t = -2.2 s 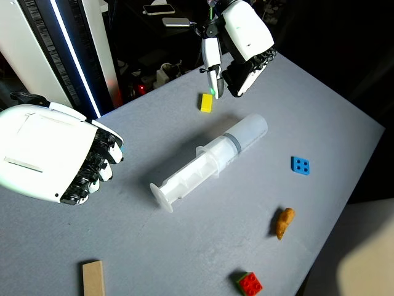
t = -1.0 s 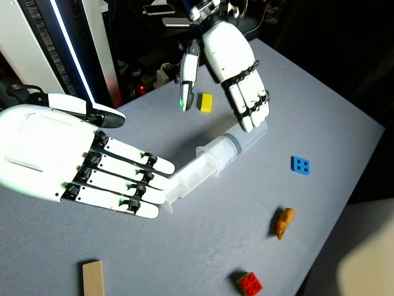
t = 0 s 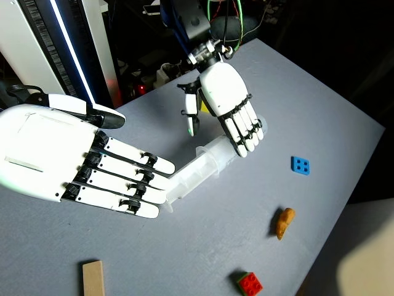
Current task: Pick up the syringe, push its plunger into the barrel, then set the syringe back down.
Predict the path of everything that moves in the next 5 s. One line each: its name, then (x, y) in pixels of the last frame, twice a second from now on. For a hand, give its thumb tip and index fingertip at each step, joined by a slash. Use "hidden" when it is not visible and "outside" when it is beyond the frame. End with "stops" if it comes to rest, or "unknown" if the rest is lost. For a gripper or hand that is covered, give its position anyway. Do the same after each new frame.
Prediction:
large translucent plastic syringe: (212, 159) (212, 159) (211, 158) (212, 160) (212, 160) (211, 158) (203, 155) (203, 155) (205, 156) stops
left robot hand: (125, 120)/(175, 169) (125, 123)/(175, 169) (125, 123)/(174, 169) (125, 124)/(174, 169) (125, 124)/(174, 169) (124, 124)/(173, 169) (124, 124)/(173, 170) (130, 128)/(169, 182) (138, 134)/(162, 198) (146, 139)/(156, 214) (154, 135)/(160, 209)
right robot hand: (192, 136)/(244, 157) (197, 144)/(245, 164) (197, 151)/(246, 171) (198, 155)/(247, 175) (198, 155)/(246, 177) (197, 154)/(235, 176) (190, 151)/(221, 173) (191, 149)/(219, 174) (194, 148)/(221, 175) (196, 147)/(222, 177) (197, 147)/(223, 178)

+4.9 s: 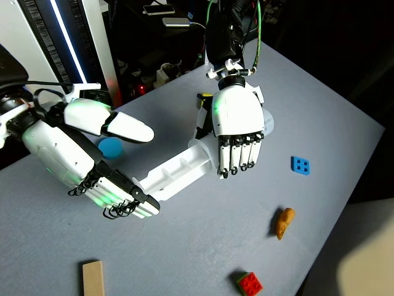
large translucent plastic syringe: (208, 156) (210, 156) (215, 153) (226, 152) (237, 150) (242, 150) (238, 152) (229, 158) (230, 163) (230, 168) (229, 172)
left robot hand: (153, 135)/(159, 209) (159, 137)/(161, 208) (167, 131)/(167, 199) (182, 117)/(183, 182) (197, 106)/(202, 168) (200, 93)/(213, 157) (186, 76)/(209, 146) (160, 95)/(185, 181) (171, 97)/(202, 174) (174, 93)/(206, 169) (177, 88)/(210, 165)
right robot hand: (197, 147)/(222, 178) (199, 147)/(225, 178) (203, 146)/(228, 176) (206, 147)/(230, 180) (209, 148)/(231, 183) (208, 148)/(229, 185) (203, 146)/(223, 188) (196, 157)/(216, 195) (198, 162)/(220, 200) (198, 162)/(221, 206) (198, 162)/(223, 211)

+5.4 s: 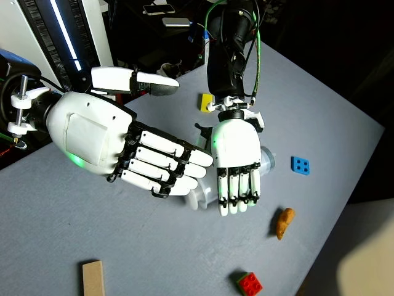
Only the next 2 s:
left robot hand: (179, 85)/(213, 161) (179, 86)/(213, 163) (179, 87)/(212, 163) (178, 96)/(204, 157) (174, 121)/(175, 152)
right robot hand: (198, 162)/(224, 216) (200, 157)/(244, 210) (206, 149)/(265, 196) (228, 129)/(284, 150) (243, 121)/(266, 120)

